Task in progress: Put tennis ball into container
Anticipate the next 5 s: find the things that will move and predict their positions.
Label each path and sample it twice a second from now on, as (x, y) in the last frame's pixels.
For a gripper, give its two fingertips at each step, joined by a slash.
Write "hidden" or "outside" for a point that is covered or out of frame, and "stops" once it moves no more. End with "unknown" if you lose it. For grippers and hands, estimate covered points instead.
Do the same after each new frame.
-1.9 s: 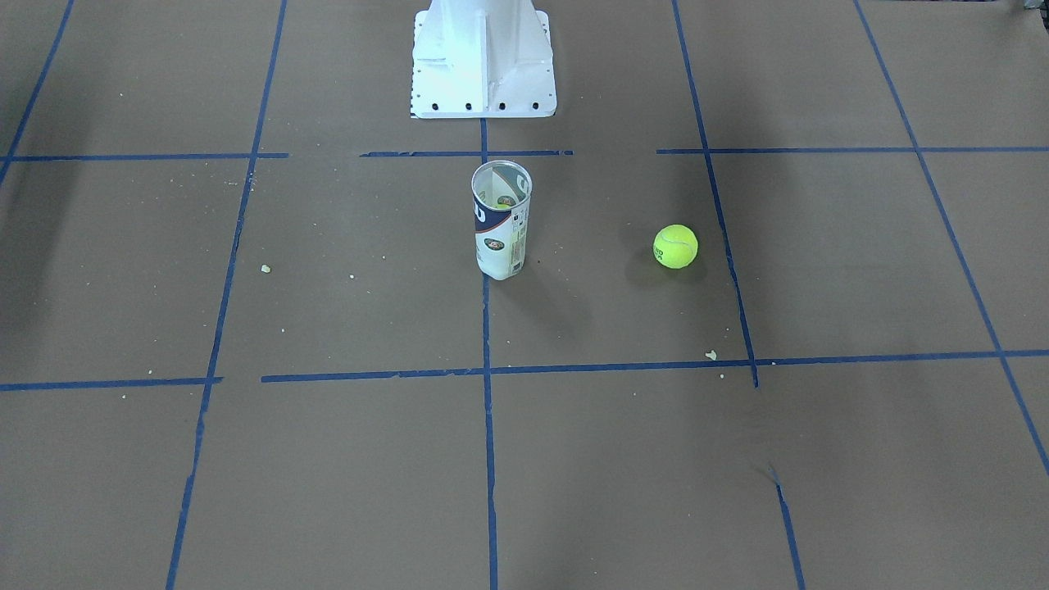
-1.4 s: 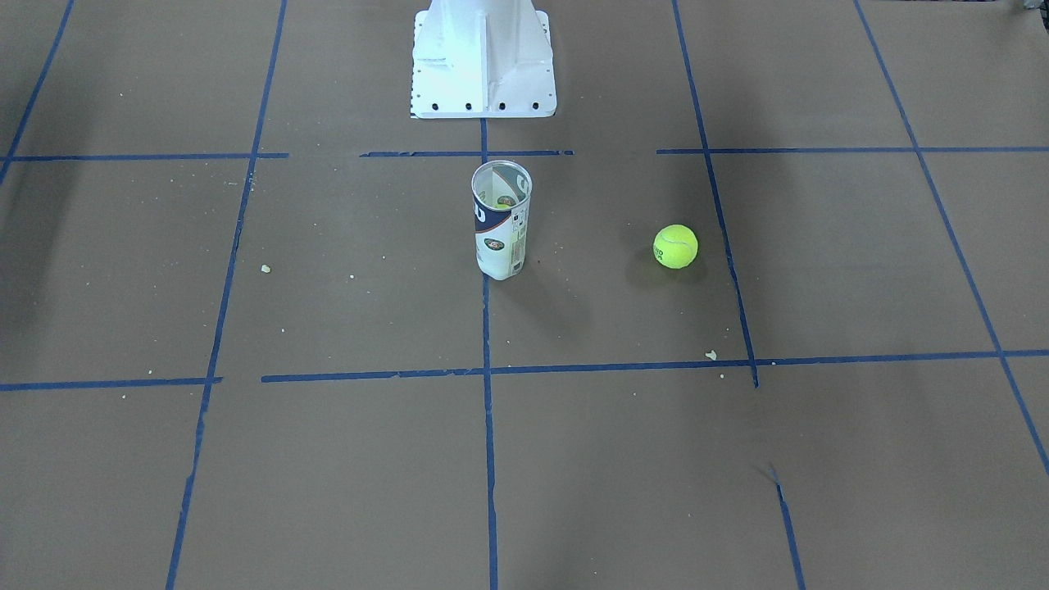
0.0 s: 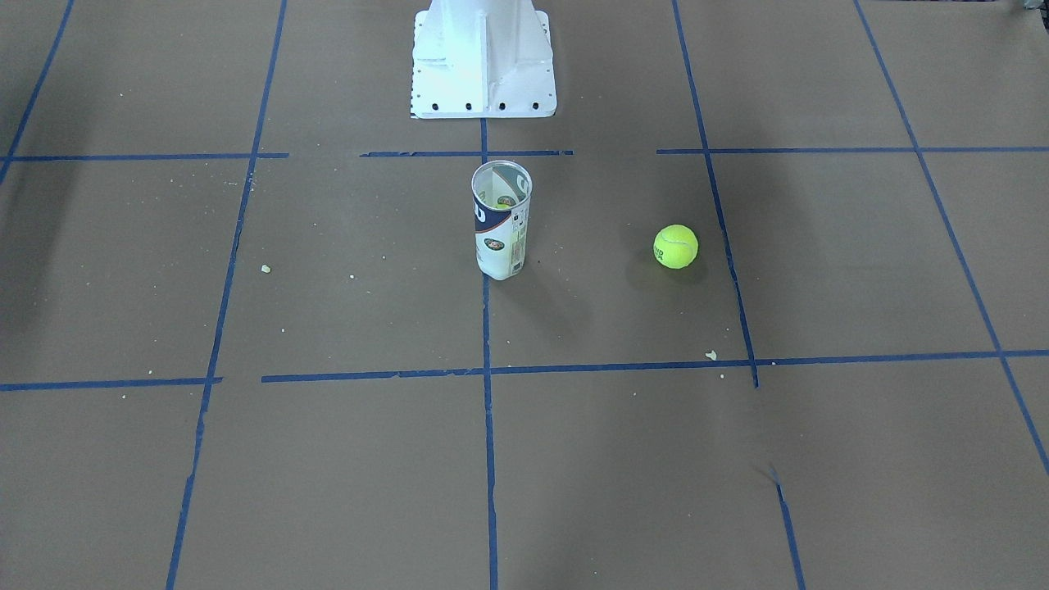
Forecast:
yellow-green tennis ball: (675, 246) (675, 246) (675, 246) (675, 246) (675, 246) (675, 246) (675, 246) (675, 246) (679, 239) (690, 218) (695, 197)
robot's left gripper: outside (1031, 198)/(962, 192) (862, 203)/(805, 200) (751, 223)/(696, 229) (707, 237)/(654, 249) (704, 246)/(653, 257) (701, 248)/(652, 258) (700, 248)/(651, 258) (697, 248)/(651, 257) (688, 240)/(652, 246) (715, 204)/(674, 212)

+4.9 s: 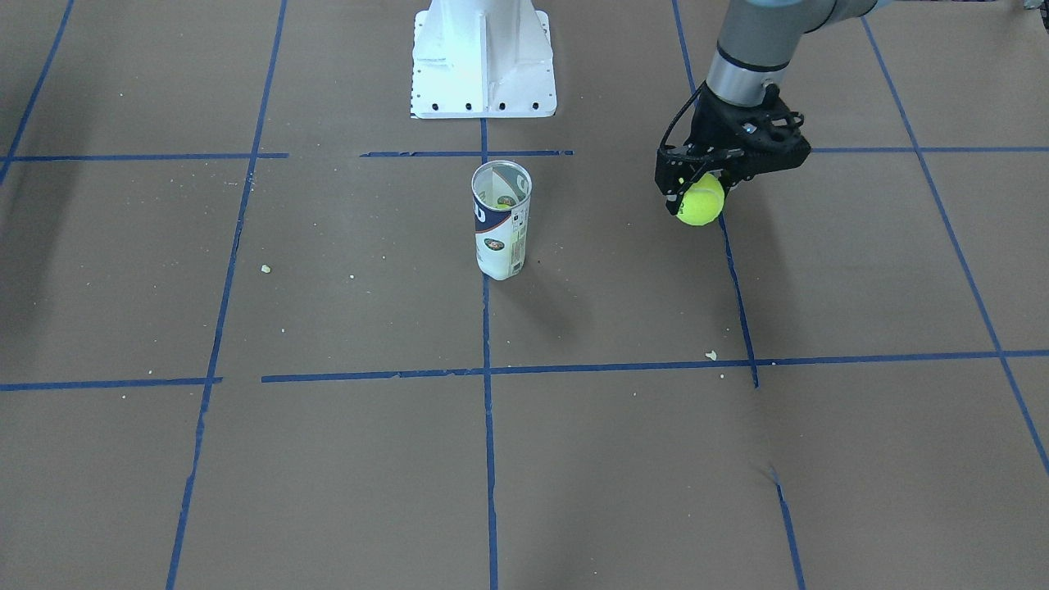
yellow-green tennis ball: (700, 200) (655, 172) (608, 147) (543, 158) (506, 164) (506, 167) (502, 186) (502, 194) stops
robot's left gripper: (710, 209)/(671, 216) (705, 161)/(660, 172) (626, 156)/(582, 168) (559, 168)/(514, 183) (523, 171)/(479, 187) (527, 170)/(484, 186) (533, 165)/(477, 185) (542, 156)/(479, 177) (648, 174)/(580, 181) (884, 239)/(806, 232) outside/(1013, 192)

